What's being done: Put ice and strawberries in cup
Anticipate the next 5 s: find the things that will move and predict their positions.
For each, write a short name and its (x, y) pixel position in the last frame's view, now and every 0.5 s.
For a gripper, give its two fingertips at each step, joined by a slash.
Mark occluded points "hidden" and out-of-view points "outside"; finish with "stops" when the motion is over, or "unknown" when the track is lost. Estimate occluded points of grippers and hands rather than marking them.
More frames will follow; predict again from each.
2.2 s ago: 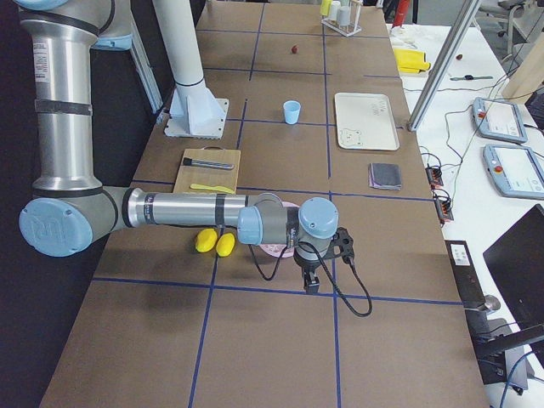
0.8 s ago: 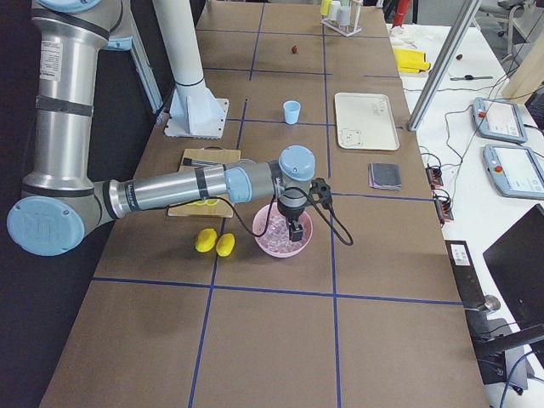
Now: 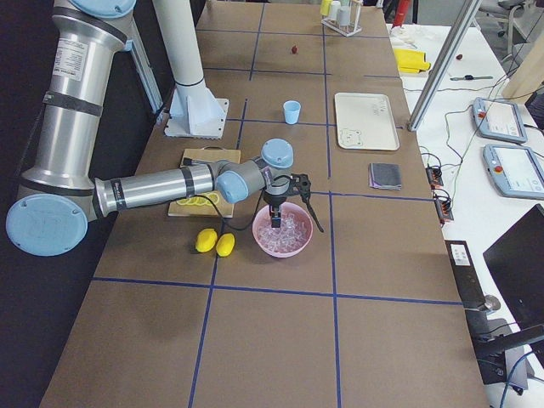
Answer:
clear ice cube: (280, 225) (280, 225) (280, 225) (280, 225) (280, 225) (280, 225) (279, 225) (278, 215) (286, 178) (296, 133) (295, 119)
left gripper (near arm): (275, 228)/(275, 223) (276, 228)/(277, 223) (277, 228)/(278, 223) (279, 227)/(279, 223) (280, 227)/(280, 223) (280, 226)/(280, 223) (279, 225)/(280, 223) (278, 216)/(279, 213) (285, 178)/(288, 177) (293, 133)/(298, 133) (292, 119)/(297, 119)

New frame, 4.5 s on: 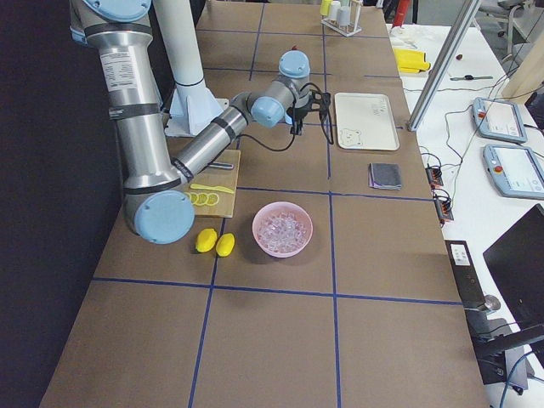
clear ice cube: (296, 134) (295, 120) (294, 105) (292, 101) (290, 105) hidden hidden hidden hidden hidden hidden
left gripper (near arm): (293, 134)/(298, 134) (292, 120)/(297, 120) (291, 105)/(296, 105) (289, 101)/(294, 101) (286, 105)/(291, 106) (284, 114)/(289, 115) (287, 145)/(291, 144) (290, 175)/(293, 173) (293, 203)/(296, 199) (295, 219)/(300, 216) (295, 229)/(300, 225)

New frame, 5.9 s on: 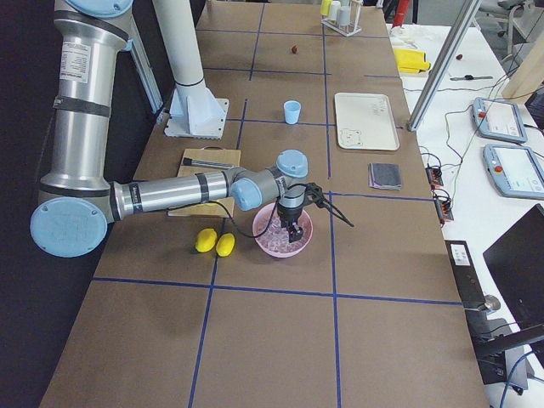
clear ice cube: (292, 241) (292, 241) (292, 241) (292, 240) (292, 235) (291, 202) (289, 147) (286, 107) (284, 104) (287, 105) hidden
left gripper (near arm): (292, 241)/(298, 238) (291, 242)/(297, 239) (290, 243)/(295, 240) (289, 242)/(294, 239) (289, 236)/(294, 234) (288, 203)/(293, 202) (286, 147)/(291, 147) (284, 107)/(289, 107) (282, 103)/(287, 104) (284, 103)/(289, 105) (286, 104)/(291, 106)

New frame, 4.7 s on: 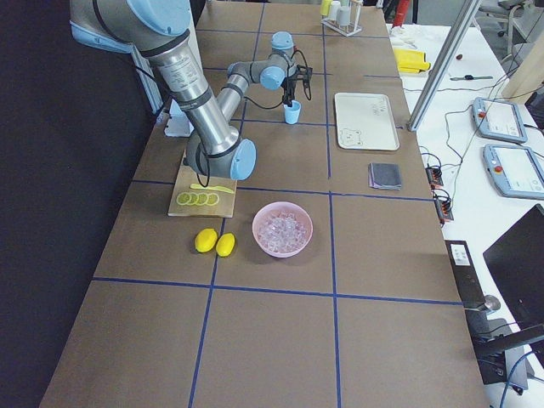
left gripper (near arm): (286, 104)/(291, 105) (286, 105)/(292, 107) (289, 140)/(294, 140) (292, 179)/(296, 177) (296, 212)/(300, 207) (299, 224)/(304, 220) (301, 230)/(306, 225) (298, 230)/(303, 226) (295, 229)/(300, 225) (293, 227)/(298, 224) (292, 224)/(297, 221)

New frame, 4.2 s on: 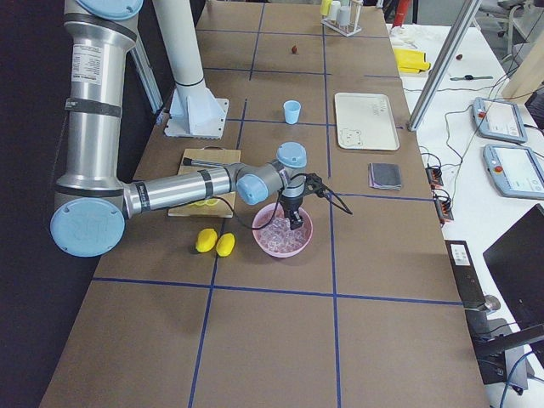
clear ice cube: (296, 227) (295, 224) (294, 221) (294, 208) (299, 155) (298, 124) (292, 113) (285, 102) hidden hidden hidden
left gripper (near arm): (294, 229)/(299, 225) (293, 226)/(298, 223) (292, 223)/(297, 220) (292, 209)/(297, 207) (296, 155)/(301, 154) (295, 124)/(300, 124) (289, 113)/(294, 114) (283, 101)/(288, 103) (281, 99)/(287, 101) (281, 99)/(288, 101) (284, 114)/(290, 114)

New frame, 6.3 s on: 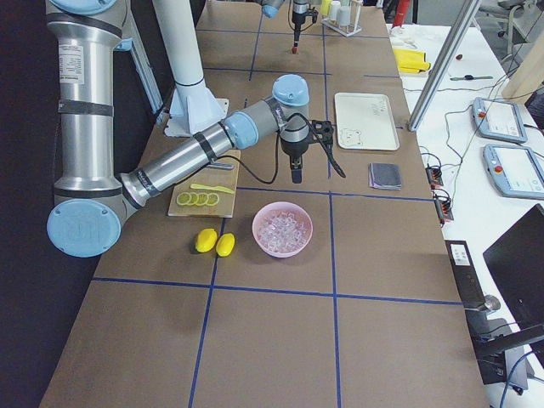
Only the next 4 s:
right gripper (far arm): (295, 48)/(296, 45) (294, 51)/(295, 48) (294, 53)/(295, 49) (294, 53)/(295, 50) (300, 53)/(301, 51) (303, 63)/(303, 61) (303, 80)/(303, 78) (299, 88)/(299, 85) (295, 96)/(295, 93)

